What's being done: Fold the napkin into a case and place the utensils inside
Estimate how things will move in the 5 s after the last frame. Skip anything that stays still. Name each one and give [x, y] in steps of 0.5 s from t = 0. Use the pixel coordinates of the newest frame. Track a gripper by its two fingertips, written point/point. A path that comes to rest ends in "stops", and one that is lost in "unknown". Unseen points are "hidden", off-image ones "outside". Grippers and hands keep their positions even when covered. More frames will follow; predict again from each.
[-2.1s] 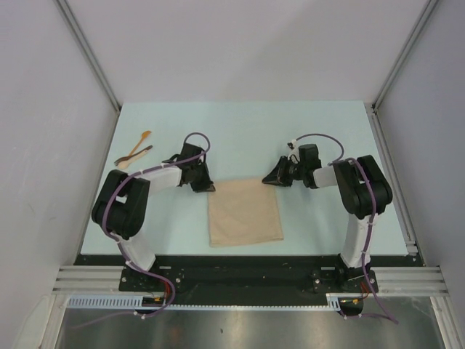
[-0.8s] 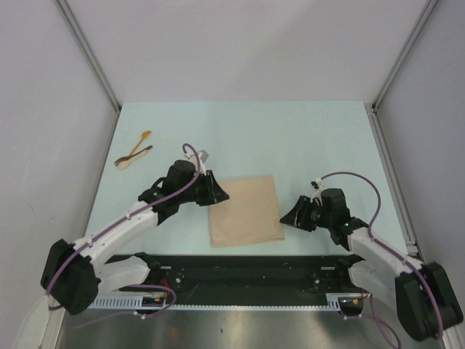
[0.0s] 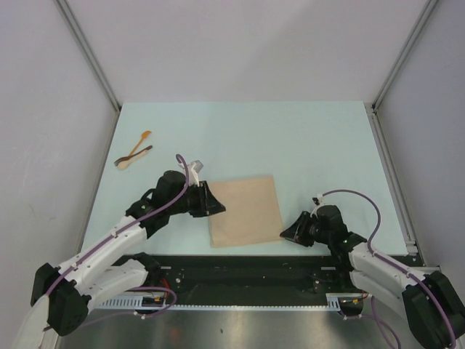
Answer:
beige cloth napkin: [244, 211] [251, 204] [256, 180] [257, 176] [257, 176] [256, 184] stops
robot's left gripper: [221, 209]/[225, 208] [231, 186]/[239, 185] [228, 175]/[240, 173] [222, 191]/[235, 189] [225, 194]/[230, 193] [235, 211]/[235, 211] [231, 217]/[234, 216] [231, 218]/[234, 216] [229, 219]/[232, 217] [228, 220]/[234, 218] [229, 224]/[232, 222]
robot's right gripper: [281, 235]/[284, 237] [295, 210]/[295, 210] [286, 151]/[286, 151] [297, 161]/[306, 165] [291, 199]/[298, 202] [295, 201]/[302, 204] [292, 195]/[296, 197] [292, 198]/[296, 200] [290, 200]/[295, 202] [290, 202]/[291, 202] [286, 193]/[287, 193]

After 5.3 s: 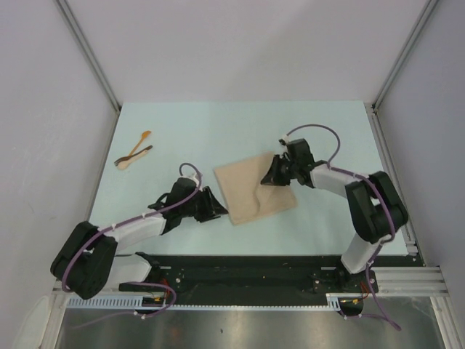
robot's left gripper: [220, 215]/[227, 211] [207, 203]/[211, 200] [212, 205]/[216, 202] [224, 200]/[226, 199] [235, 201]/[235, 201] [235, 217]/[235, 217] [227, 213]/[232, 211] [224, 218]/[228, 216] [228, 214]/[228, 214] [231, 213]/[231, 213] [232, 219]/[232, 219]
robot's right gripper: [262, 183]/[262, 183] [227, 166]/[227, 166] [223, 170]/[225, 170] [241, 154]/[245, 156] [262, 158]/[262, 158] [264, 155]/[264, 155] [264, 155]/[264, 156] [262, 167]/[262, 167] [247, 210]/[247, 210] [239, 215]/[239, 215] [236, 219]/[236, 219]

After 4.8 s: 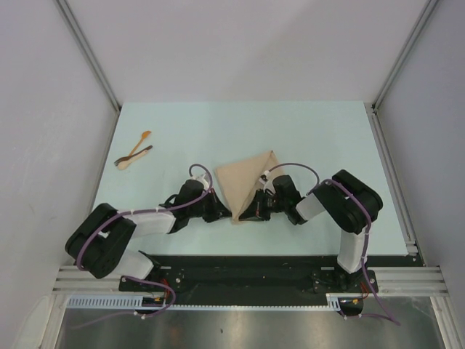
robot's left gripper: [232, 214]/[232, 214] [233, 219]/[233, 219] [231, 219]/[231, 219] [234, 223]/[234, 223] [226, 215]/[229, 214] [215, 179]/[228, 174] [214, 181]/[227, 176] [214, 177]/[223, 173] [215, 176]/[221, 173] stops
robot's right gripper: [239, 218]/[239, 218] [236, 220]/[236, 220] [239, 222]/[239, 222] [238, 222]/[238, 222] [247, 207]/[247, 207] [270, 158]/[273, 159] [271, 158]/[275, 160] [269, 156]/[273, 158] [270, 154]/[272, 155] [271, 155]/[271, 155] [272, 150]/[282, 156]

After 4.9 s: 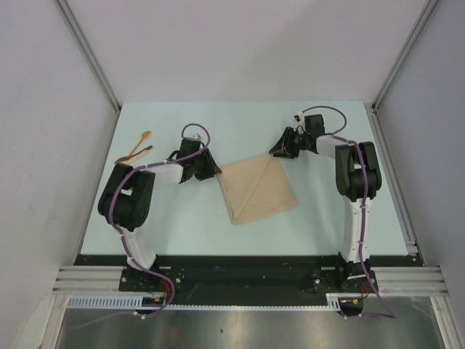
robot's right gripper: [271, 152]/[274, 155] [272, 153]/[293, 157] [259, 183]/[282, 177] [263, 194]/[286, 188] [257, 199]/[280, 193] [256, 203]/[277, 197] [242, 214]/[262, 205] [220, 220]/[232, 210] [225, 218]/[233, 210] [229, 217]/[235, 211] [233, 211]/[233, 211]

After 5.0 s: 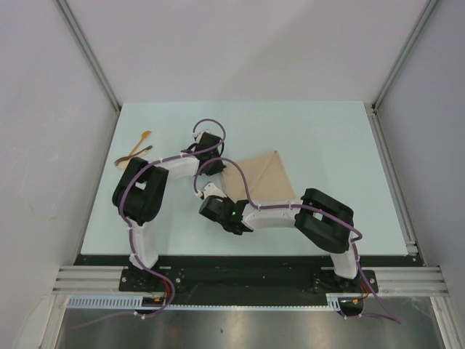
beige cloth napkin: [257, 187] [258, 195] [228, 194] [190, 191] [165, 192] [203, 214] [219, 214] stops
robot's left gripper: [222, 170]/[222, 170] [225, 173]/[225, 173] [215, 167]/[215, 167] [176, 156]/[176, 156] [174, 148]/[174, 148] [229, 175]/[229, 175] [243, 173]/[254, 172] [233, 189]/[243, 189] [239, 227]/[252, 228] [245, 234]/[254, 235] [250, 236]/[250, 236]
robot's right gripper: [233, 211]/[233, 211] [232, 211]/[232, 211] [224, 215]/[224, 215] [165, 216]/[165, 216] [171, 214]/[171, 214] [234, 229]/[234, 229] [247, 237]/[253, 239] [263, 197]/[278, 200] [251, 182]/[257, 183] [245, 184]/[251, 185] [247, 184]/[252, 185]

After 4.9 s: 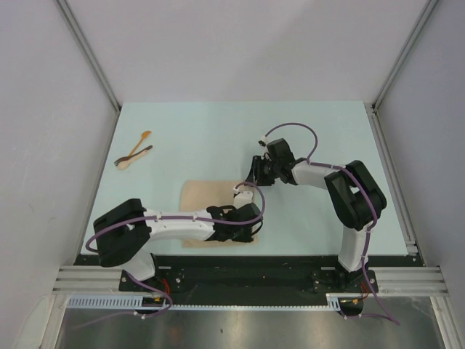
beige cloth napkin: [219, 214] [219, 214] [220, 214] [221, 214] [221, 213] [222, 213] [222, 213] [234, 211] [243, 209] stops
robot's left gripper: [247, 235]/[251, 236] [253, 236]/[253, 236] [254, 237]/[254, 237] [256, 237]/[256, 237] [253, 231]/[265, 232] [221, 206]/[232, 205] [216, 212]/[227, 213] [209, 205]/[222, 203] [192, 194]/[205, 187] [150, 203]/[164, 189] [144, 212]/[159, 198]
robot's right gripper: [246, 184]/[251, 184] [248, 182]/[252, 183] [247, 182]/[249, 182] [248, 178]/[248, 178] [252, 182]/[258, 183] [250, 223]/[263, 221] [251, 231]/[253, 231] [268, 217]/[268, 217] [286, 203]/[304, 204] [213, 219]/[230, 212] [210, 225]/[220, 220]

